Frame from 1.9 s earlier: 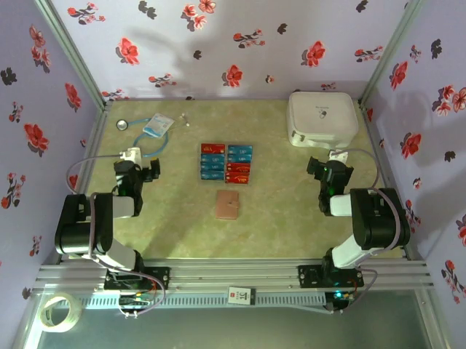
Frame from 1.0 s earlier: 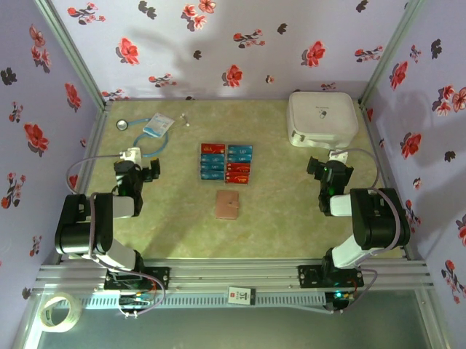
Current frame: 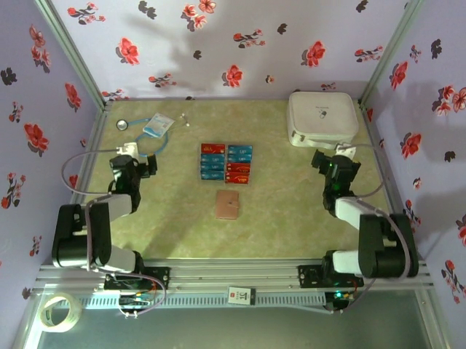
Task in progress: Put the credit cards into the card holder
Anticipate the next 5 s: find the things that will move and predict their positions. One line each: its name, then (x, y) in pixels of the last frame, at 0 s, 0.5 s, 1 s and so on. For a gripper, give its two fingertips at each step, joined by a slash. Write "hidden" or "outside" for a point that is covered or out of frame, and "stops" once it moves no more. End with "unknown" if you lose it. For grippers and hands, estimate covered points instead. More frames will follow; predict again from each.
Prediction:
clear stand with red and blue cards: (226, 163) (226, 163) (226, 163) (237, 163) (248, 164) (259, 164) (260, 164) stops
robot's left gripper: (123, 158)/(149, 155) (123, 140)/(148, 132) (175, 151)/(195, 147) (191, 155)/(210, 151) (205, 163)/(224, 160) (231, 157)/(250, 155) (207, 155)/(227, 152) (178, 174)/(200, 167) (177, 175)/(198, 169) (192, 186)/(211, 179) (206, 195)/(224, 188)
robot's right gripper: (324, 152)/(349, 160) (326, 141)/(347, 157) (282, 172)/(302, 179) (280, 185)/(301, 191) (280, 184)/(301, 190) (279, 181)/(300, 187) (260, 190)/(280, 193) (253, 184)/(273, 188) (251, 181)/(270, 184) (244, 196)/(261, 201) (230, 207)/(241, 211)

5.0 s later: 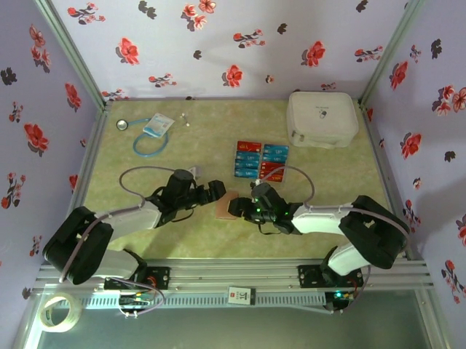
tan leather card holder: (227, 204) (227, 204) (226, 204) (226, 202) (231, 191) (231, 180) (224, 173) (221, 170) (221, 169) (220, 170) (218, 173)
robot's left gripper: (206, 195)/(224, 188) (210, 199)/(228, 192) (214, 202)/(232, 195) (215, 200)/(233, 193) (195, 176)/(214, 169) (203, 169)/(219, 161) (214, 160)/(225, 150) (218, 157)/(224, 150) (217, 156)/(221, 150) (217, 157)/(220, 153) (218, 158)/(219, 157)
robot's right gripper: (230, 207)/(241, 211) (229, 210)/(239, 214) (227, 210)/(233, 213) (228, 213)/(228, 213) (238, 195)/(238, 195) (238, 187)/(238, 187) (228, 181)/(228, 181) (226, 180)/(226, 180) (226, 180)/(226, 180) (227, 181)/(227, 181) (233, 177)/(239, 180)

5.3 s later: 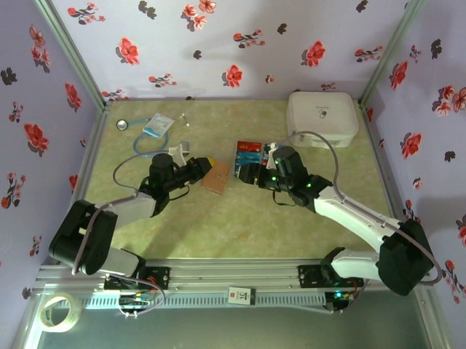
tan leather card holder: (216, 177) (215, 177) (213, 178) (213, 179) (213, 179) (213, 180) (214, 181) (218, 187) (219, 193) (217, 194) (216, 196)
robot's left gripper: (213, 162)/(214, 161) (209, 164)/(210, 163) (208, 164)/(208, 164) (208, 165)/(209, 165) (208, 165)/(209, 165) (208, 166)/(208, 165) (208, 166)/(208, 165) (206, 180)/(212, 175) (209, 183)/(215, 179) (209, 183)/(215, 179) (206, 192)/(212, 188)
robot's right gripper: (240, 172)/(253, 176) (221, 174)/(237, 174) (212, 176)/(229, 175) (222, 179)/(235, 178) (245, 179)/(260, 181) (226, 175)/(237, 177) (229, 178)/(229, 178) (229, 173)/(229, 173) (223, 178)/(223, 178) (223, 178)/(223, 178) (226, 181)/(226, 181)

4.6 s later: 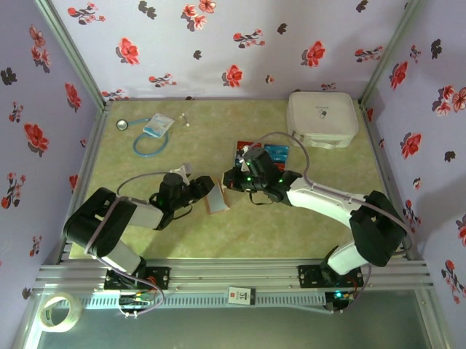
tan leather card holder: (217, 195) (216, 196) (217, 198) (218, 198) (219, 198) (222, 198) stops
robot's left gripper: (209, 184)/(215, 180) (206, 191)/(212, 188) (203, 196)/(212, 193) (204, 196)/(213, 194) (203, 196)/(213, 194) (204, 196)/(214, 194) (201, 194)/(214, 192) (204, 192)/(216, 191) (211, 191)/(216, 190) stops
robot's right gripper: (224, 179)/(224, 179) (226, 181)/(226, 181) (230, 182)/(230, 182) (240, 184)/(240, 184) (248, 188)/(248, 188) (254, 193)/(254, 193) (256, 193)/(256, 193) (256, 195)/(256, 195) (255, 194)/(258, 196) (254, 186)/(261, 189) (238, 197)/(243, 198)

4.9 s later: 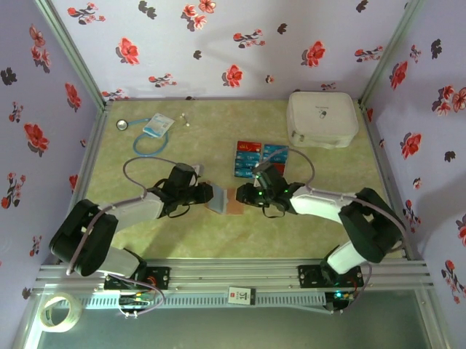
robot's left gripper: (210, 192)/(213, 192) (202, 187)/(211, 185) (200, 188)/(207, 186) (203, 187)/(206, 185) (206, 187)/(206, 187) (220, 183)/(220, 183) (206, 184)/(207, 184) (194, 195)/(199, 194) (186, 194)/(194, 193) (202, 178)/(211, 177) (207, 195)/(215, 193)
robot's right gripper: (238, 195)/(244, 197) (239, 200)/(242, 200) (239, 199)/(242, 200) (239, 199)/(242, 200) (239, 199)/(241, 200) (236, 198)/(239, 198) (238, 198)/(241, 199) (239, 190)/(243, 191) (231, 190)/(235, 191) (229, 189)/(233, 190) (227, 188)/(231, 189)

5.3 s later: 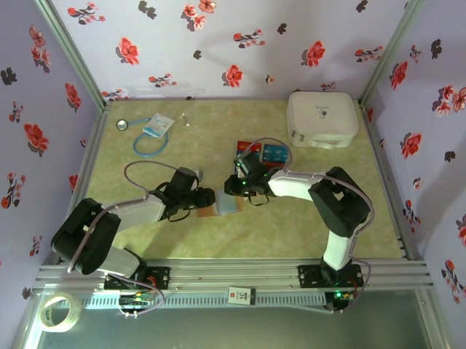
robot's right gripper: (227, 189)/(231, 190) (227, 191)/(232, 192) (227, 188)/(231, 189) (223, 187)/(228, 187) (224, 191)/(228, 191) (221, 195)/(225, 195) (218, 194)/(222, 195) (217, 194)/(222, 194) (215, 187)/(224, 188) (219, 190)/(231, 192) (215, 189)/(225, 192)

